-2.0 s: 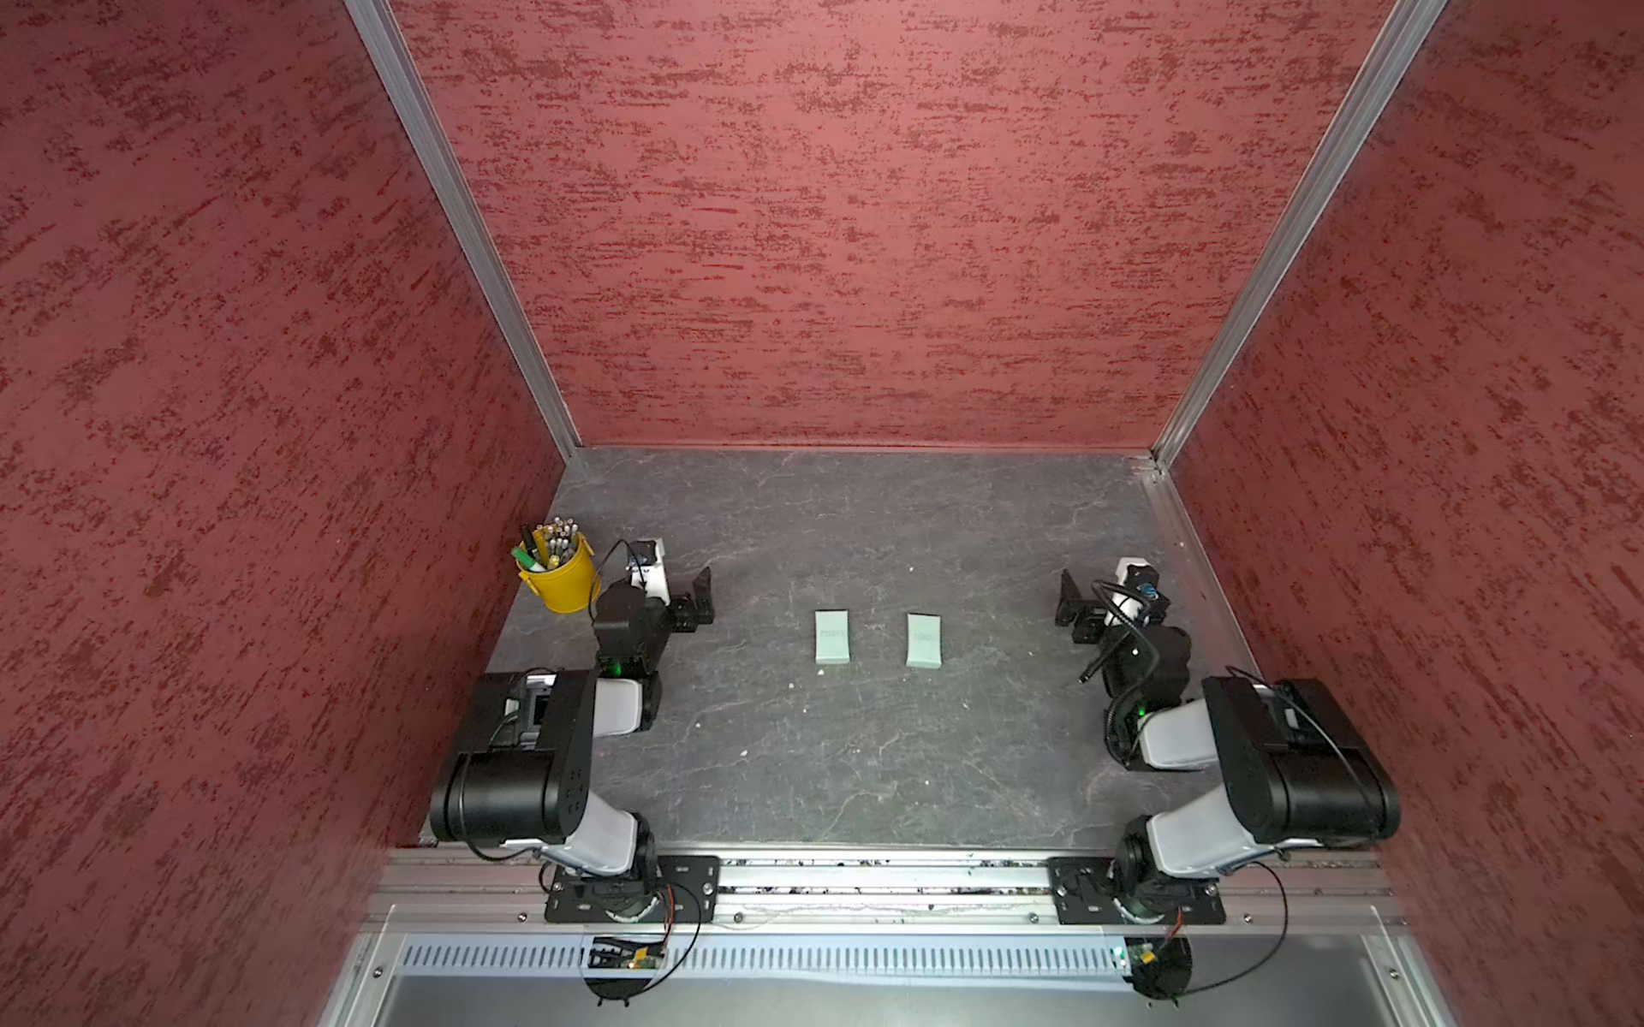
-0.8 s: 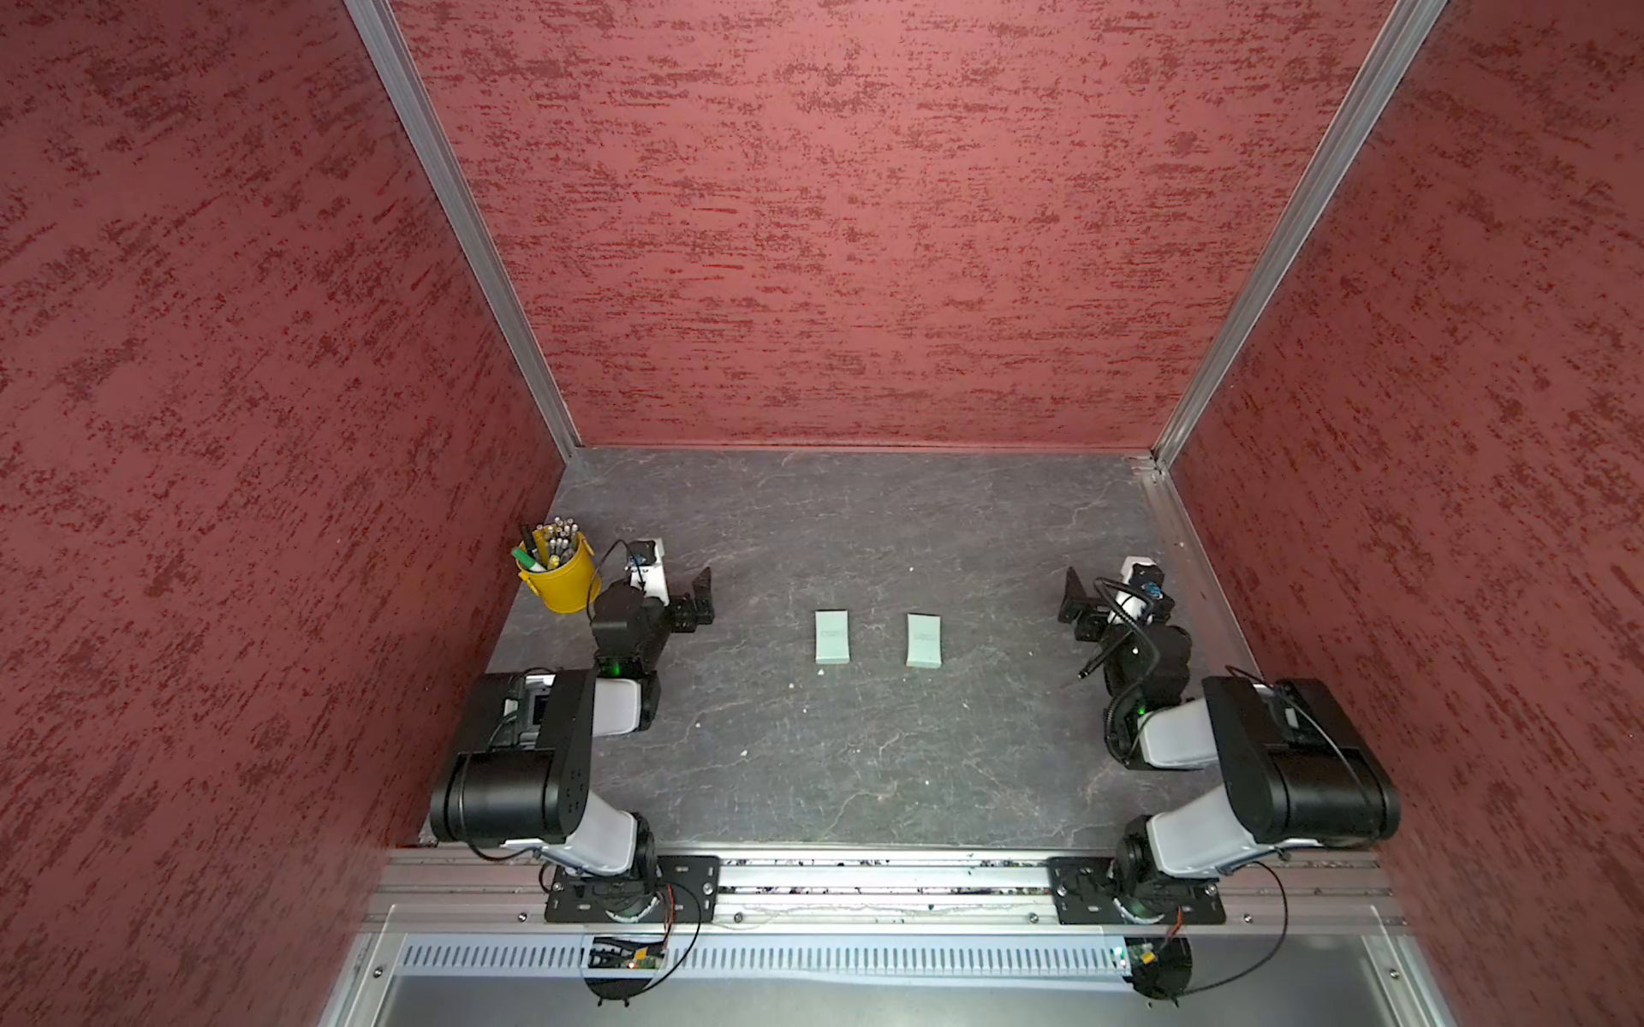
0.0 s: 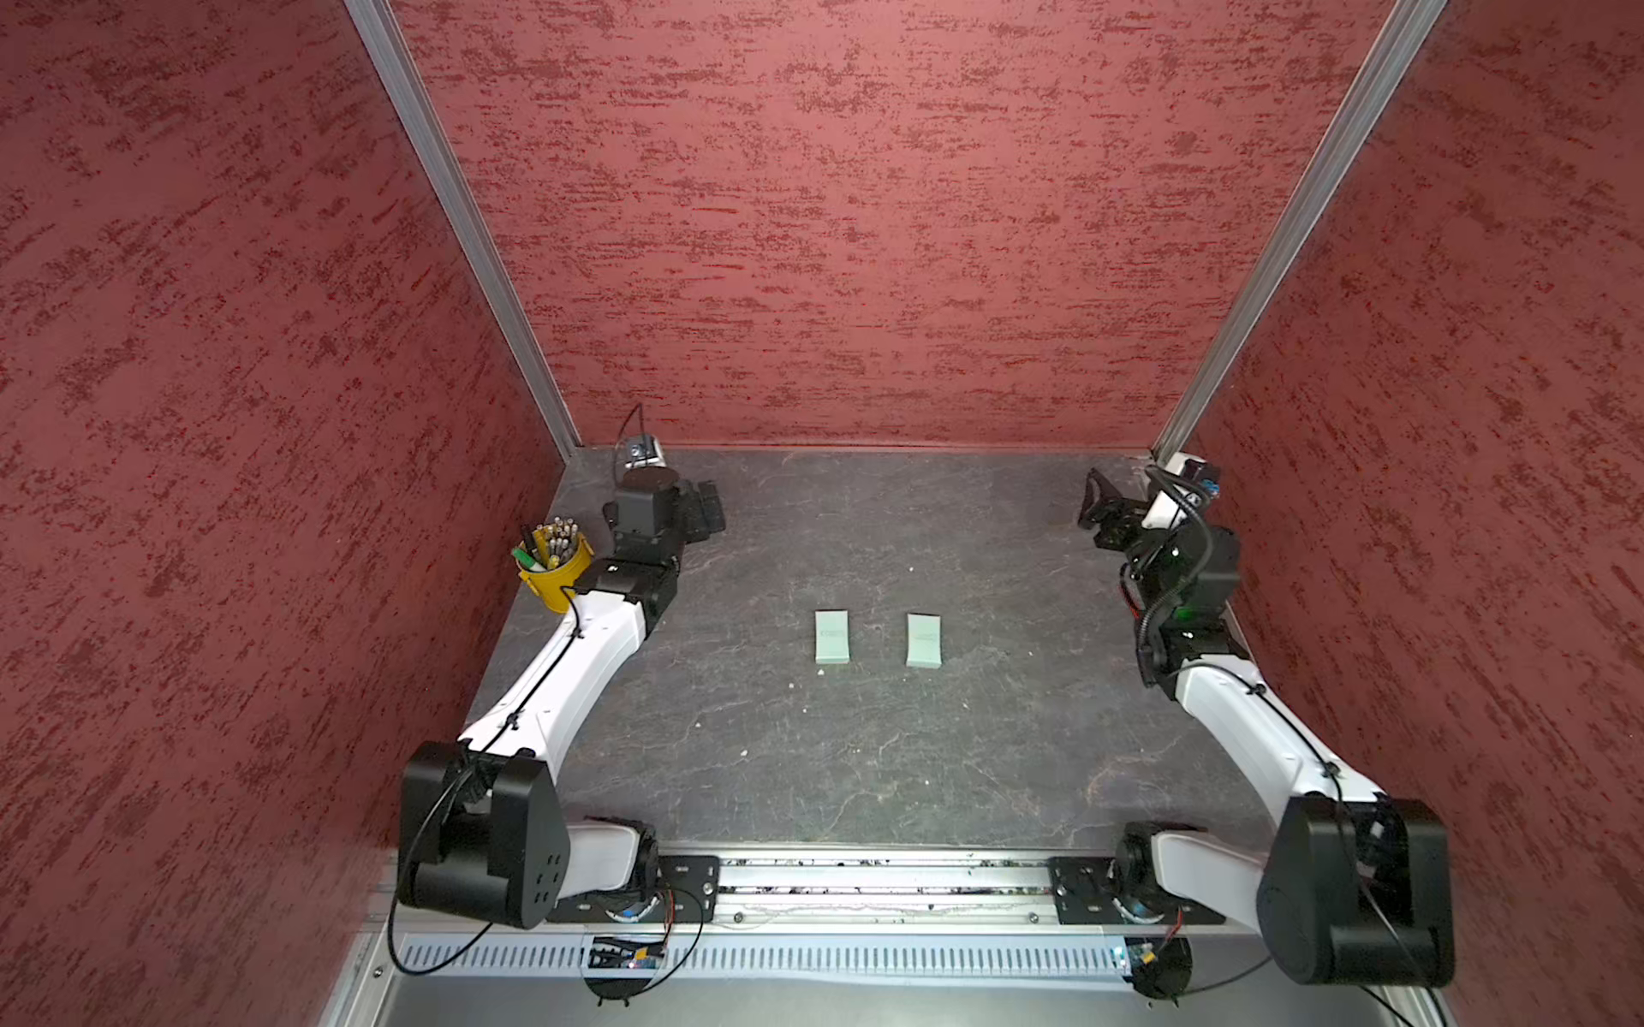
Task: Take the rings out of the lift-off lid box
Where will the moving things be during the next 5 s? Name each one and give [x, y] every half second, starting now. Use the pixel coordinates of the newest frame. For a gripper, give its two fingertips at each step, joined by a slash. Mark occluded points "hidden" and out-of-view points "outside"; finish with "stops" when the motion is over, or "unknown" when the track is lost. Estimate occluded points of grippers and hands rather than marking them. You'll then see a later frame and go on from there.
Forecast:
mint green box lid: [925, 639] [925, 639] [925, 639] [925, 639] [925, 639] [924, 638] [916, 618] [893, 550] [889, 533] stops
tan box base with black insert: [925, 644] [925, 644] [925, 644] [925, 644] [925, 644] [924, 643] [915, 623] [888, 553] [887, 534] stops
robot's left gripper: [639, 501]/[704, 487] [730, 543]/[794, 540] [746, 576]/[808, 571] [743, 588]/[806, 583] [737, 592]/[800, 586] [734, 594]/[797, 588] [766, 605]/[810, 591] [841, 580]/[856, 569] [869, 558]/[872, 546] [877, 552]/[878, 541] [877, 547]/[877, 537]
robot's right gripper: [1091, 472]/[1145, 483] [950, 546]/[1000, 546] [912, 626]/[961, 626] [899, 621]/[945, 621] [903, 623]/[943, 621] [906, 624]/[937, 622] [889, 604]/[916, 602] [877, 516]/[893, 518] stops

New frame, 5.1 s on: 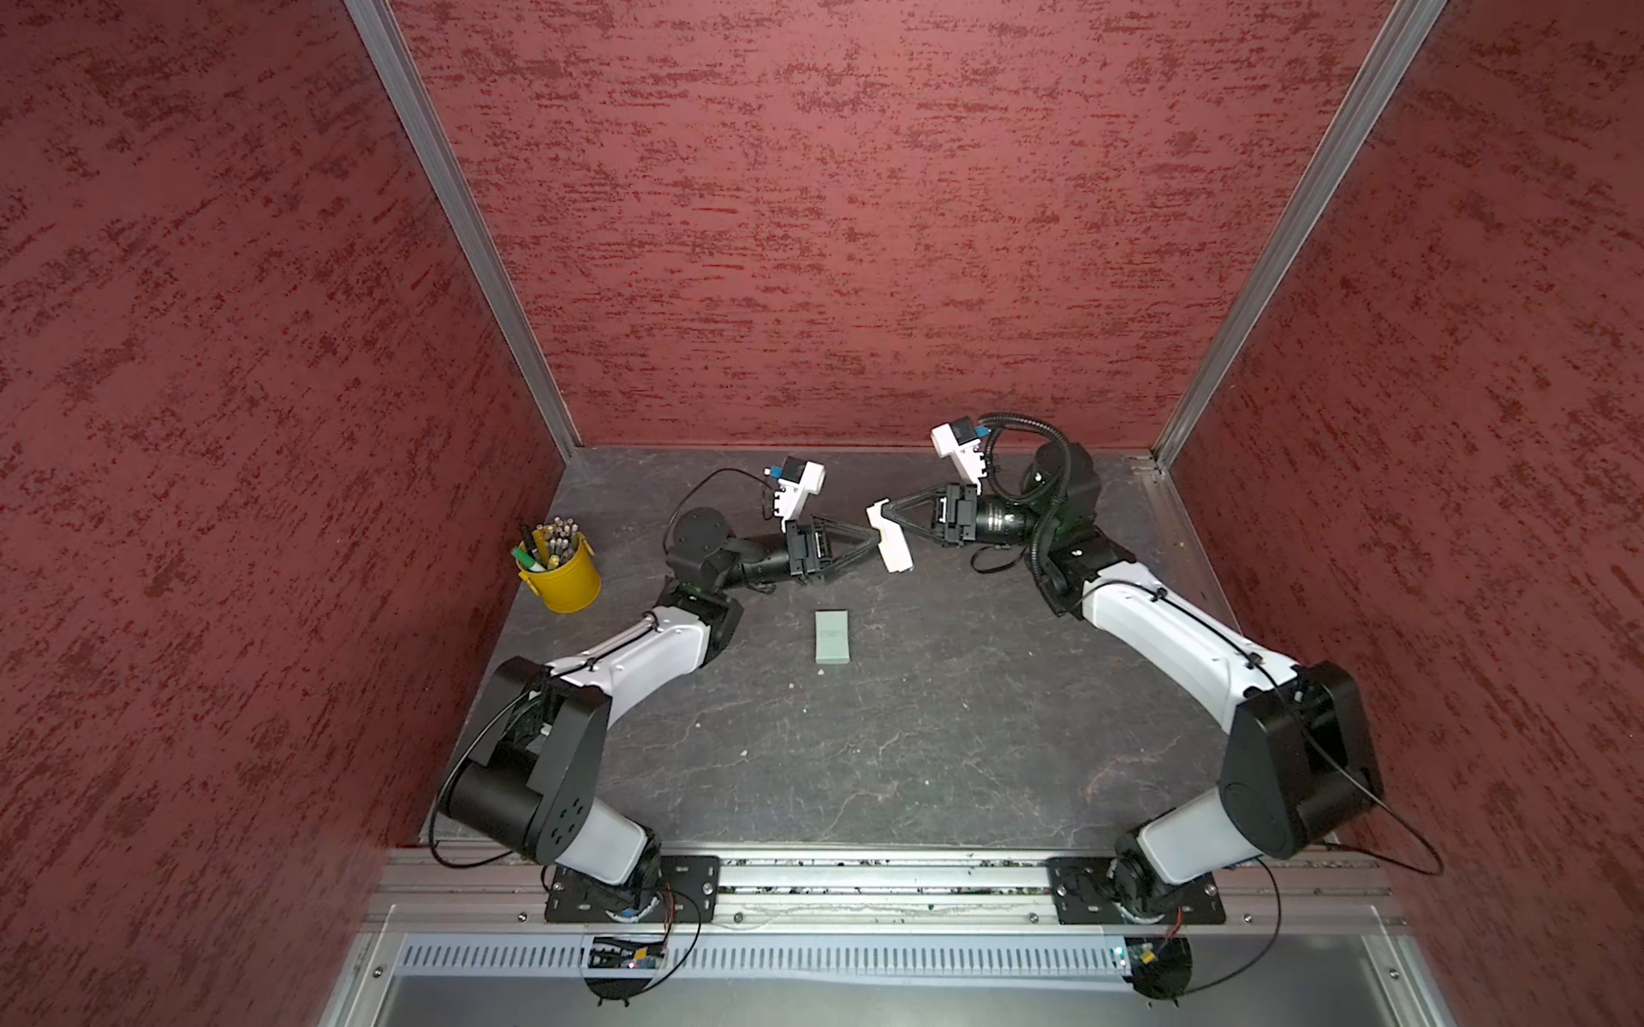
mint green box lid: [891, 534] [890, 535] [889, 537] [889, 537] [886, 537] [890, 538] [914, 521] [970, 574] [1001, 627] [1005, 646] [1002, 647]
robot's right gripper: [882, 508]/[883, 512] [882, 509]/[882, 513] [881, 510]/[881, 514] [882, 509]/[882, 515] [881, 511]/[882, 517] [884, 512]/[884, 518] [904, 493]/[905, 499] [956, 541]/[978, 545] [989, 606]/[1017, 608] [989, 624]/[1020, 626] [971, 594]/[1009, 595]

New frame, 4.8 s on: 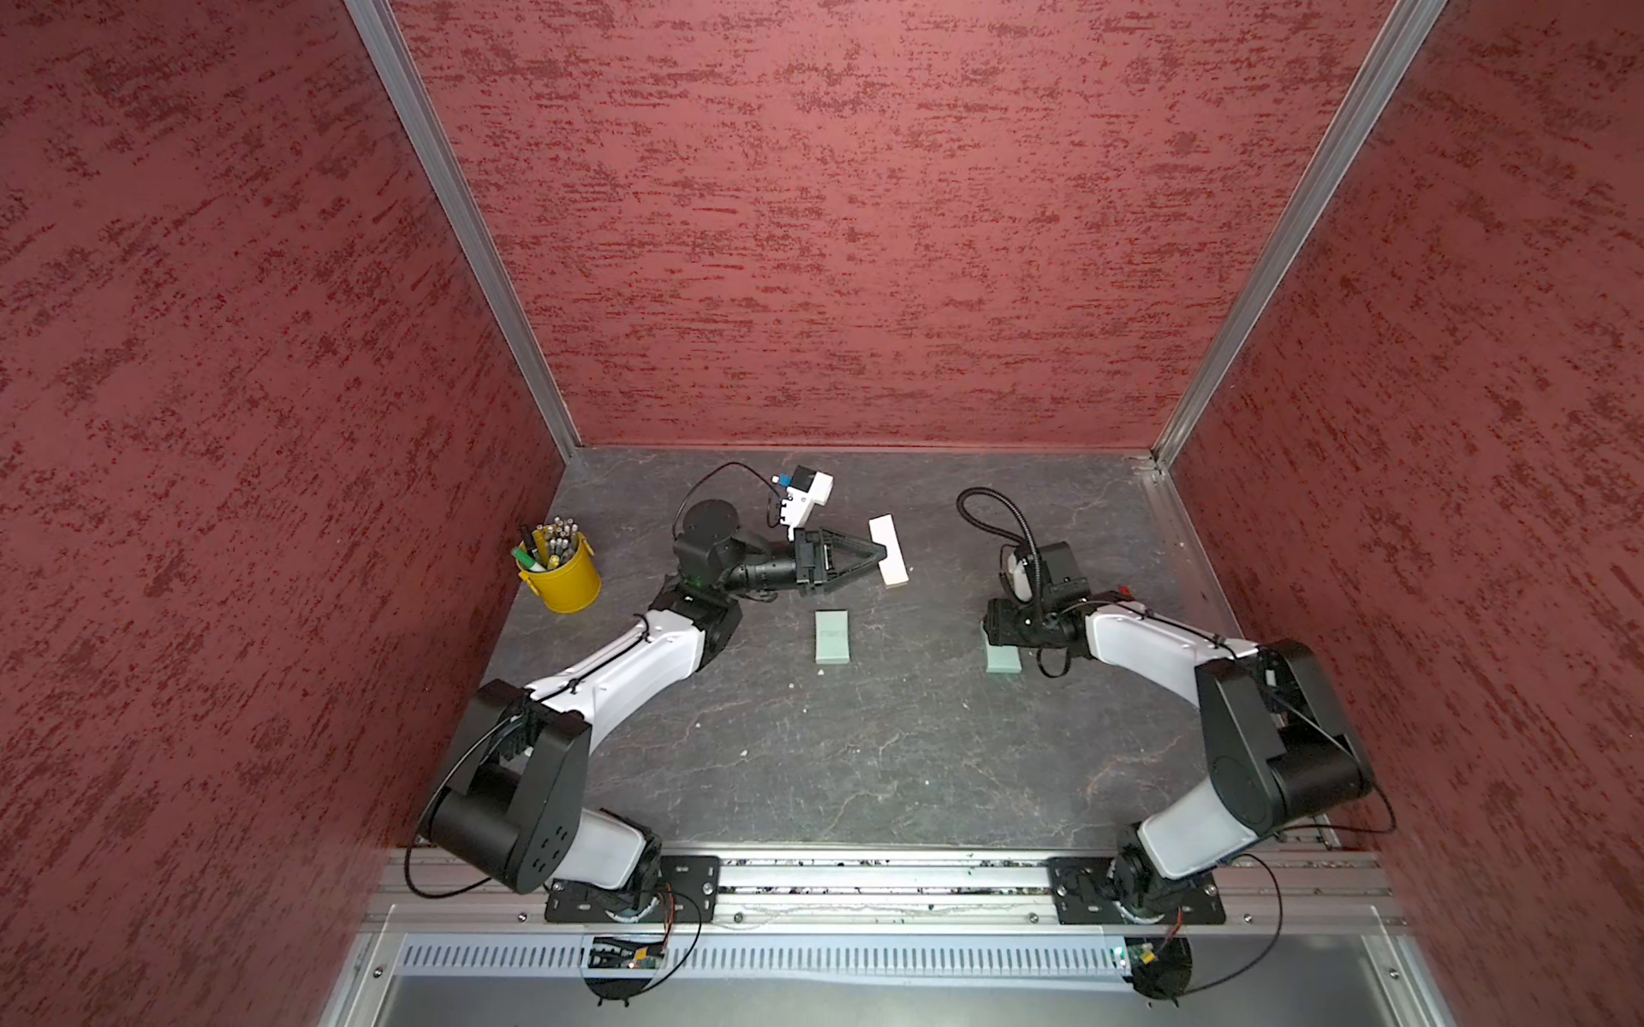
tan box base with black insert: [889, 549] [892, 555] [894, 557] [895, 557] [896, 557] [896, 558] [894, 560] [901, 585] [914, 615] [925, 639] [922, 642]
robot's left gripper: [882, 559]/[885, 553] [886, 565]/[889, 559] [889, 566]/[892, 561] [891, 564]/[894, 559] [892, 566]/[895, 560] [889, 567]/[893, 561] [876, 566]/[884, 555] [835, 573]/[846, 556] [833, 577]/[845, 559] [833, 577]/[846, 559] [840, 595]/[857, 577]
robot's right gripper: [987, 624]/[1023, 626] [944, 512]/[966, 507] [928, 514]/[926, 508] [889, 539]/[887, 539] [881, 537]/[879, 538] [878, 538]/[876, 541] [876, 540]/[875, 543] [885, 558]/[894, 561] [912, 600]/[931, 604] [912, 623]/[933, 631] [913, 605]/[940, 612]

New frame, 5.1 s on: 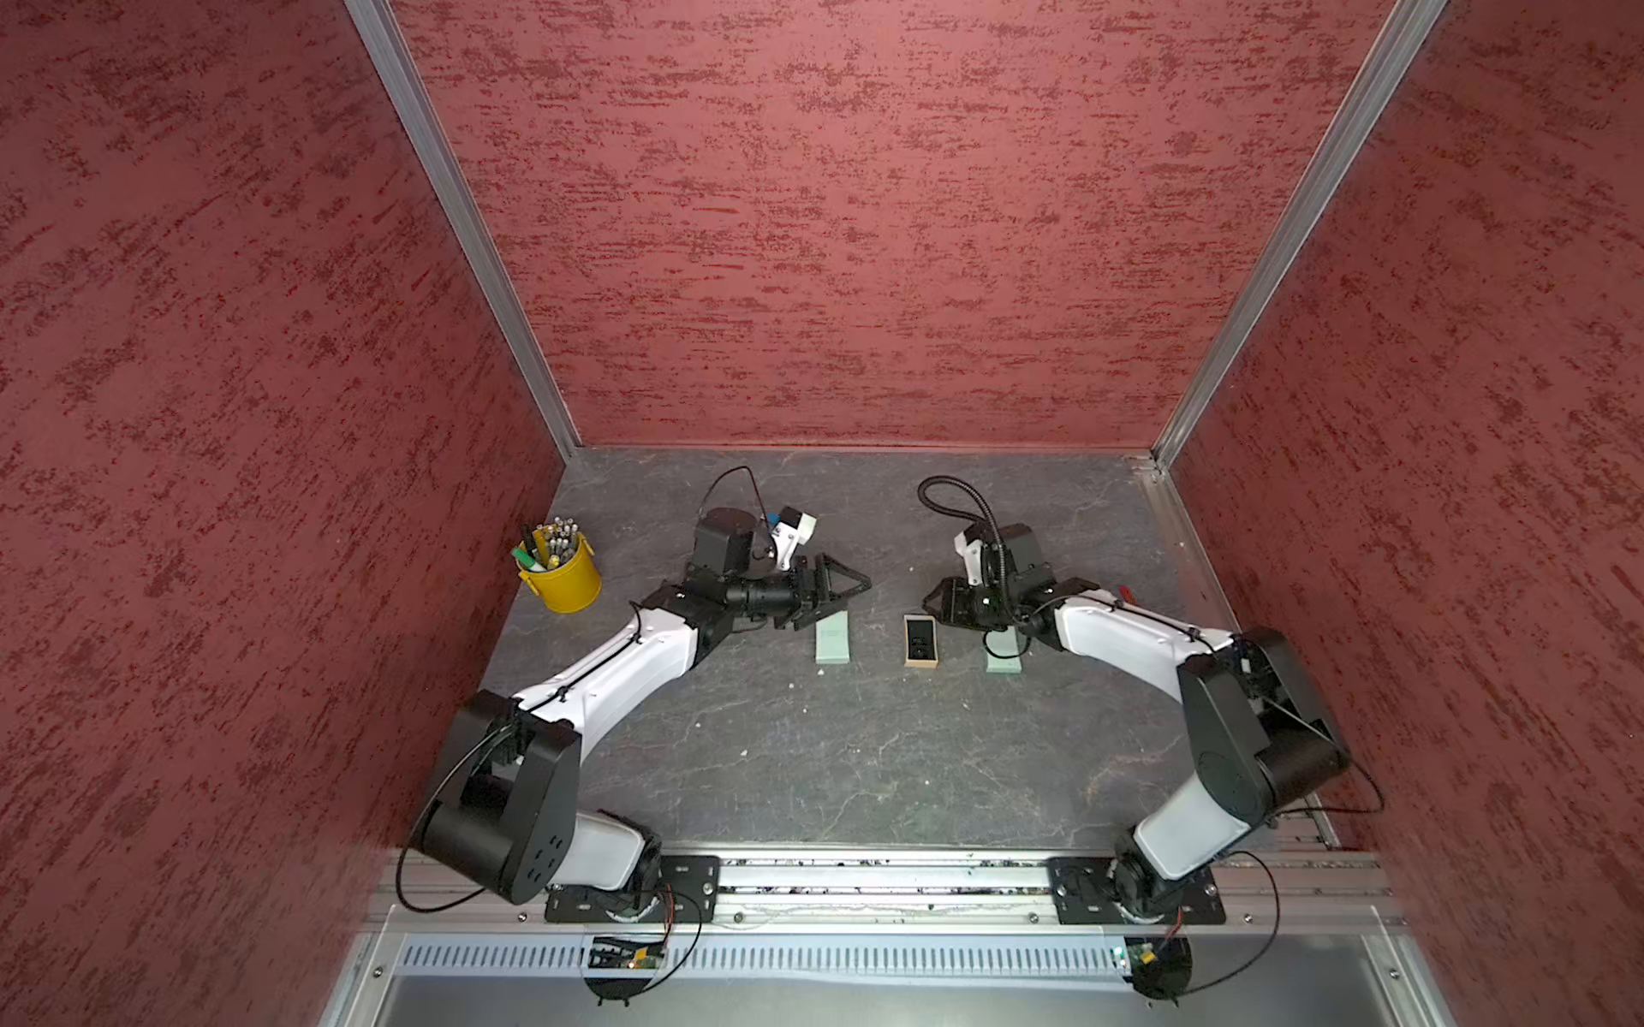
robot's left gripper: [849, 601]/[869, 585] [856, 619]/[880, 606] [857, 628]/[877, 618] [888, 674]/[903, 668] [899, 671]/[912, 667] [888, 662]/[901, 658] [887, 646]/[901, 641] [882, 641]/[898, 635] [895, 651]/[915, 645] stops
robot's right gripper: [925, 604]/[945, 608] [940, 650]/[948, 651] [902, 652]/[910, 654] [875, 573]/[886, 573] [888, 594]/[897, 594] [914, 619]/[923, 619] [925, 645]/[935, 645] [918, 595]/[929, 595] [952, 612]/[962, 611] [957, 655]/[965, 654] [931, 660]/[938, 659]

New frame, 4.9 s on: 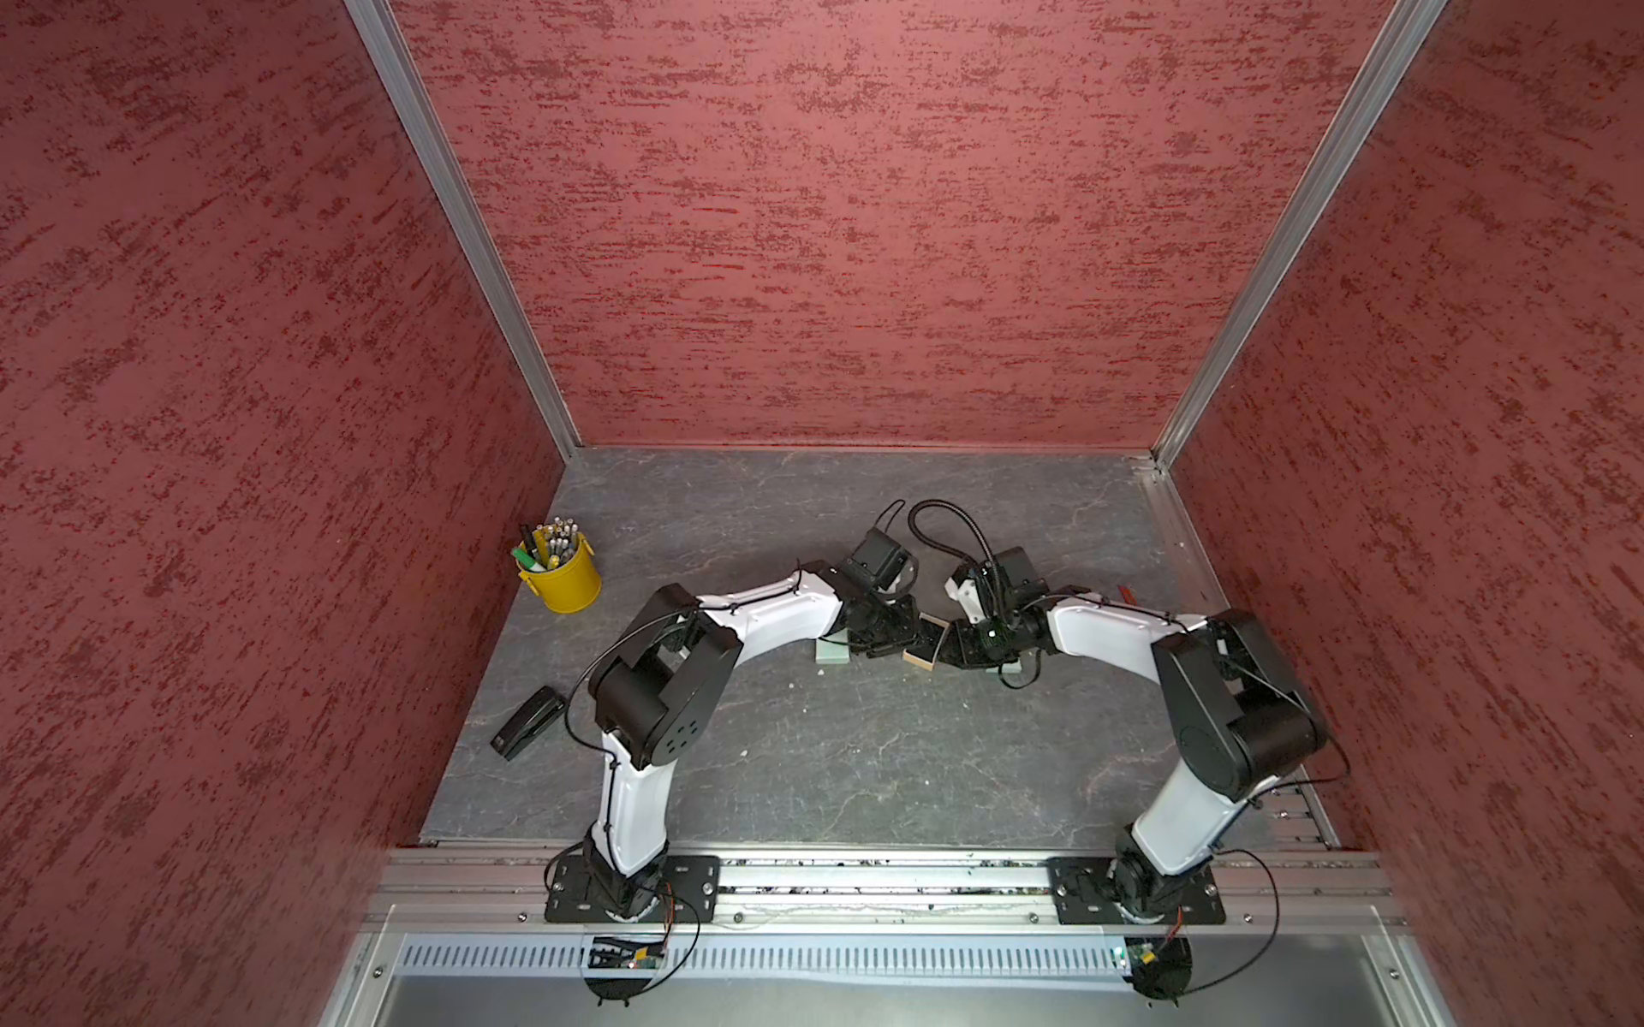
robot's left gripper: [903, 647]/[926, 641] [880, 641]/[903, 636] [881, 643]/[900, 639] [880, 646]/[896, 643] stops
robot's right gripper: [939, 658]/[946, 658] [926, 662]/[933, 661] [912, 611]/[919, 609] [903, 616]/[912, 612] [902, 623]/[912, 620] [901, 624]/[912, 620] [897, 628]/[906, 624] [903, 634]/[913, 629] [900, 637]/[909, 634] stops

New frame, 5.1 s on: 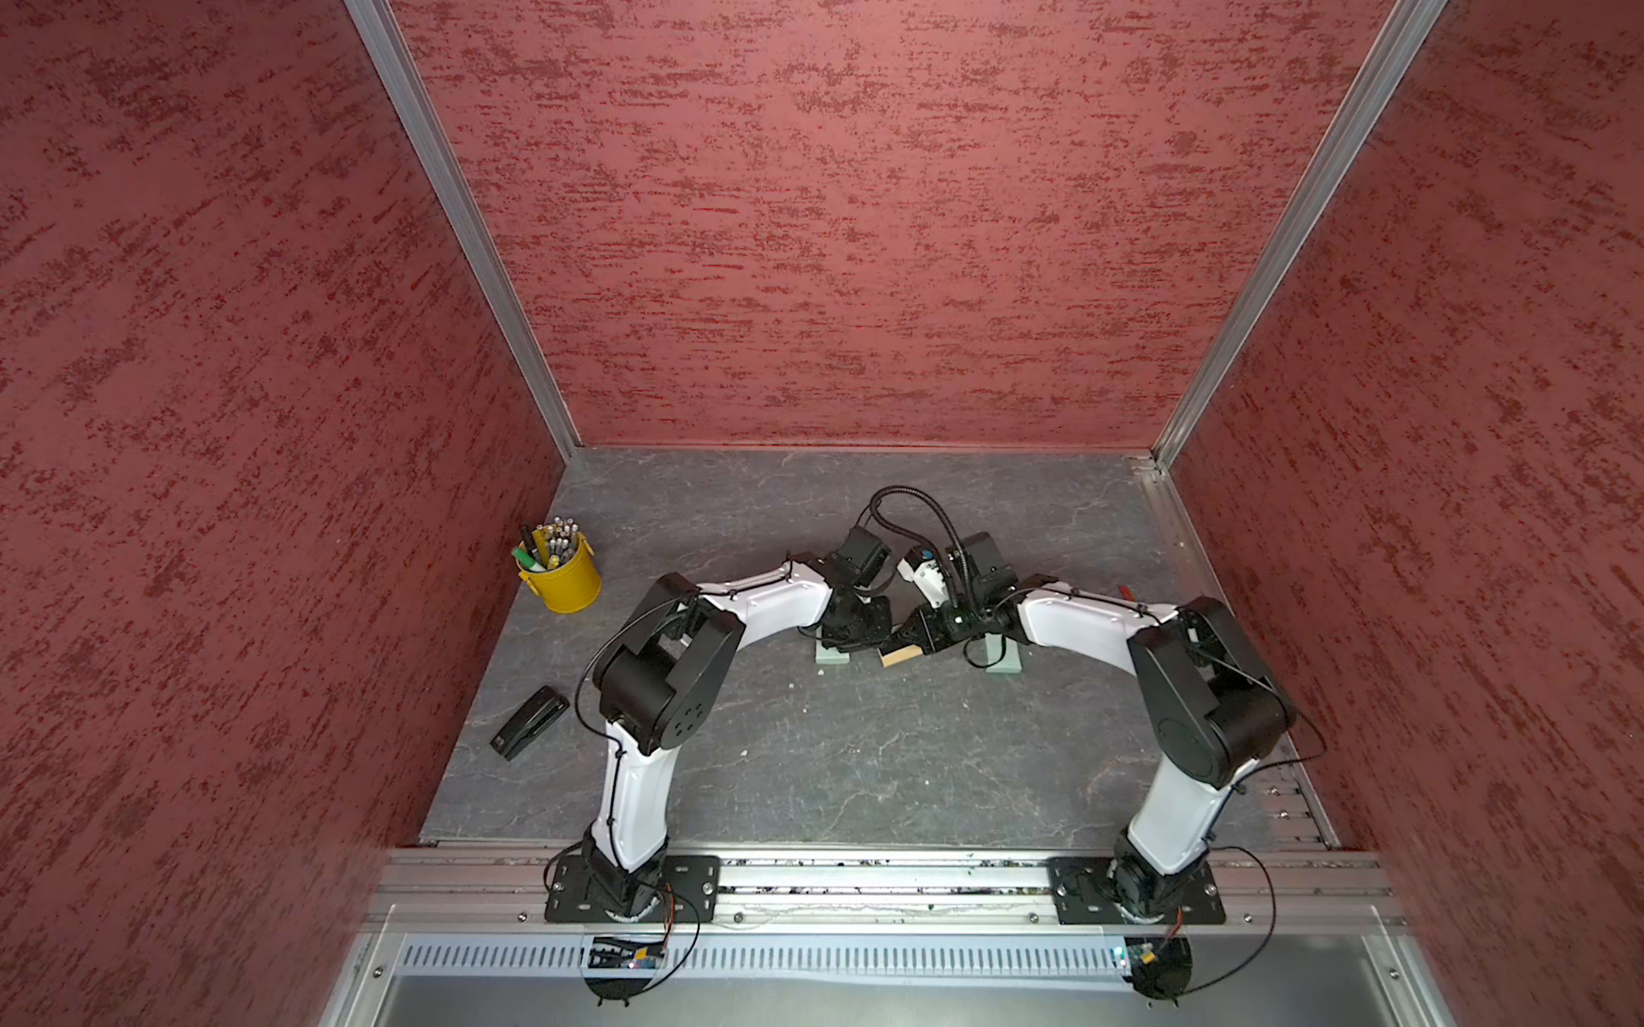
robot's right gripper: [899, 636]/[901, 635] [900, 623]/[902, 622] [918, 598]/[920, 598] [920, 597]/[922, 597] [921, 601]/[928, 600] [933, 576]/[941, 576] [915, 621]/[925, 618] [909, 647]/[919, 644] stops

